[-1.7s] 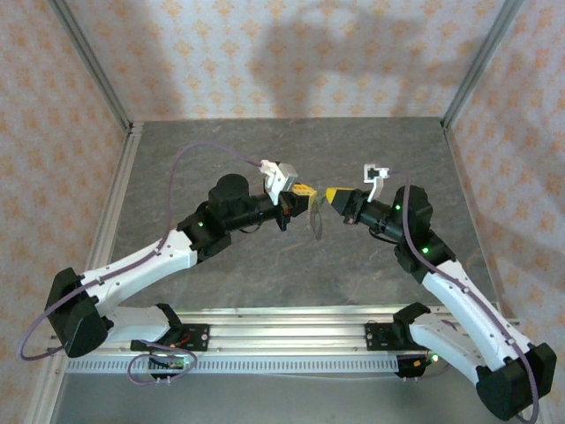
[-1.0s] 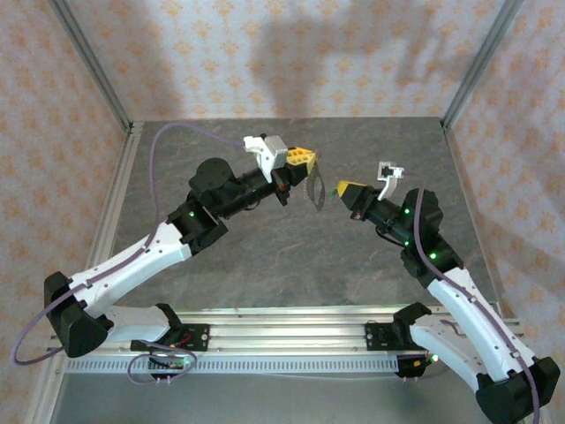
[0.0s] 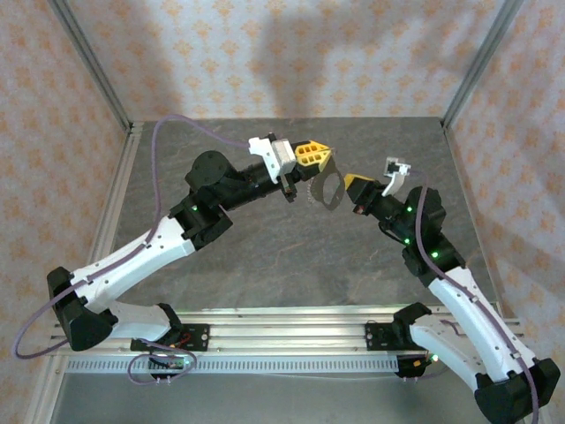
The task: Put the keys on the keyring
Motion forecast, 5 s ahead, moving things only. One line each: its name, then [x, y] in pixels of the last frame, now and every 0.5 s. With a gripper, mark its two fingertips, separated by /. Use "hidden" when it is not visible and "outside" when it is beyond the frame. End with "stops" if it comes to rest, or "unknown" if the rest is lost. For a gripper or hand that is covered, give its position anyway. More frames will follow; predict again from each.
key with green tag: [342, 185] [350, 166] [350, 154] [341, 153] [338, 157] [335, 160] [332, 163] [338, 161] [337, 159] [336, 158] [332, 160]
robot's right gripper: [348, 176]/[348, 176] [370, 152]/[370, 152] [360, 141]/[360, 141] [348, 145]/[348, 145] [346, 146]/[346, 146] [341, 149]/[341, 149] [339, 149]/[339, 149] [349, 148]/[349, 148] [345, 147]/[345, 147] [346, 147]/[346, 147] [339, 150]/[339, 150]

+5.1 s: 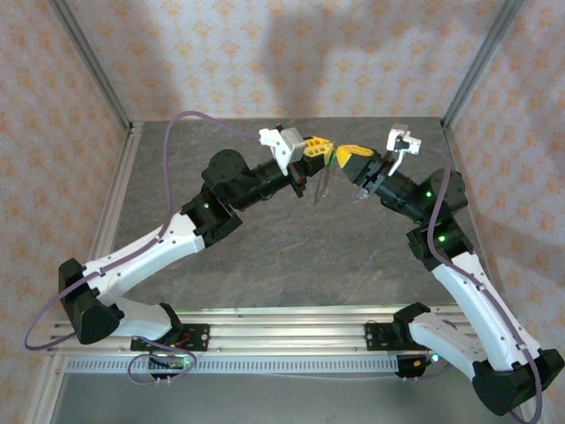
keyring with metal plate: [324, 176] [328, 175] [319, 162] [315, 160] [312, 159] [315, 159] [320, 157] [321, 157] [324, 160] stops
key with green tag: [331, 160] [331, 161] [323, 149] [321, 150] [320, 150] [323, 149] [325, 148] [326, 148] [328, 149] stops
robot's left gripper: [330, 143]/[330, 143] [330, 141]/[330, 141] [315, 126]/[315, 126] [301, 124]/[301, 124] [313, 131]/[313, 131] [316, 130]/[316, 130] [317, 128]/[317, 128] [318, 127]/[318, 127] [320, 128]/[320, 128] [320, 130]/[320, 130] [288, 110]/[298, 111]
robot's right gripper: [339, 150]/[339, 150] [339, 153]/[339, 153] [356, 147]/[360, 145] [352, 128]/[356, 130] [345, 118]/[347, 122] [339, 120]/[339, 124] [328, 127]/[329, 130] [326, 128]/[327, 130] [326, 129]/[326, 130] [327, 133]/[327, 133] [330, 134]/[330, 134]

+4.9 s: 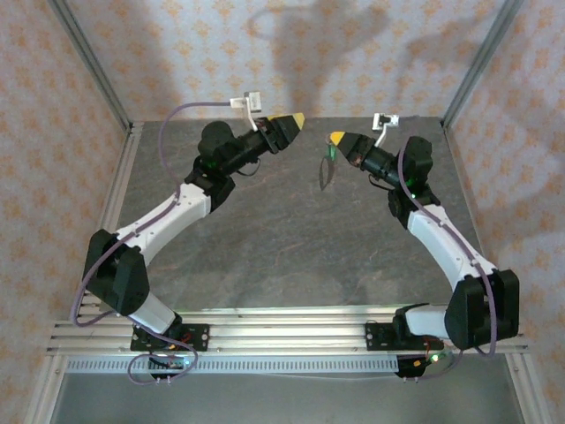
keyring with metal plate: [328, 166] [314, 157] [310, 155] [313, 154] [315, 154] [322, 155] [320, 152] [317, 151] [317, 148] stops
key with green tag: [332, 152] [322, 144] [320, 141] [321, 141] [322, 140] [326, 144] [325, 140] [323, 139] [320, 137] [315, 137] [320, 136]
robot's left gripper: [292, 115]/[302, 116] [299, 116]/[305, 117] [307, 122]/[310, 122] [317, 126]/[318, 126] [317, 127]/[317, 127] [319, 130]/[319, 130] [319, 125]/[319, 125] stops
robot's right gripper: [333, 136]/[333, 136] [321, 128]/[321, 128] [319, 126]/[319, 126] [319, 124]/[319, 124] [320, 125]/[320, 125] [330, 121]/[331, 124] [336, 125]/[337, 128] [325, 129]/[325, 131] [326, 135]/[326, 136] [319, 139]/[319, 139] [345, 135]/[345, 136]

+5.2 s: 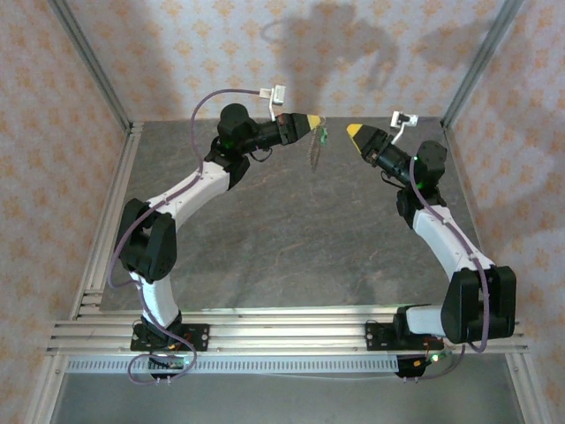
keyring with metal plate: [316, 146] [311, 134] stops
key with green tag: [323, 135] [317, 124] [316, 118] stops
robot's left gripper: [318, 119]/[318, 119] [310, 109]/[310, 109] stops
robot's right gripper: [349, 128]/[350, 131] [338, 112]/[337, 116] [328, 106]/[327, 110] [323, 102]/[322, 106] [320, 103]/[318, 107] [321, 111]/[320, 114] [322, 114]/[322, 114] [318, 117]/[318, 117] [338, 117]/[337, 120] [331, 106]/[329, 110] [324, 107]/[323, 110]

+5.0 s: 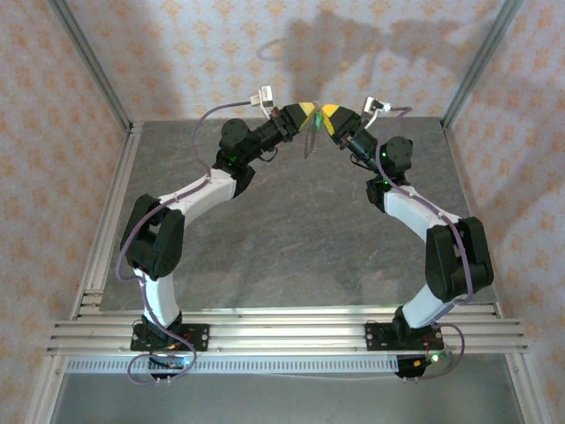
robot's right gripper: [324, 107]/[323, 110] [322, 109]/[322, 110] [322, 112]/[322, 112] [320, 120]/[320, 120] [332, 112]/[331, 116] [323, 105]/[322, 108] [324, 106]/[323, 110] [324, 106]/[322, 110] [322, 106]/[321, 107] [321, 110]/[321, 110] [317, 114]/[317, 114]

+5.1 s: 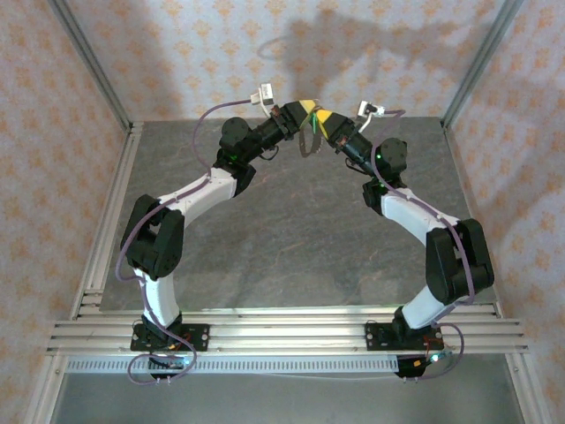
keyring with metal plate: [311, 132] [311, 134] [310, 135] [312, 137] [314, 139] [314, 139] [316, 140] [319, 142] [320, 143] [327, 142] [335, 139]
key with green tag: [313, 122] [308, 121] [308, 123] [314, 126] [322, 127] [322, 129] [323, 129] [324, 129] [325, 131] [329, 130] [335, 127]
robot's right gripper: [317, 114]/[317, 114] [314, 117]/[314, 117] [312, 118]/[312, 118] [329, 134]/[330, 137] [347, 111]/[348, 116] [334, 111]/[335, 117] [330, 113]/[331, 118] [327, 111]/[328, 114] [326, 114]/[326, 114] [337, 117]/[337, 117] [327, 115]/[327, 115]

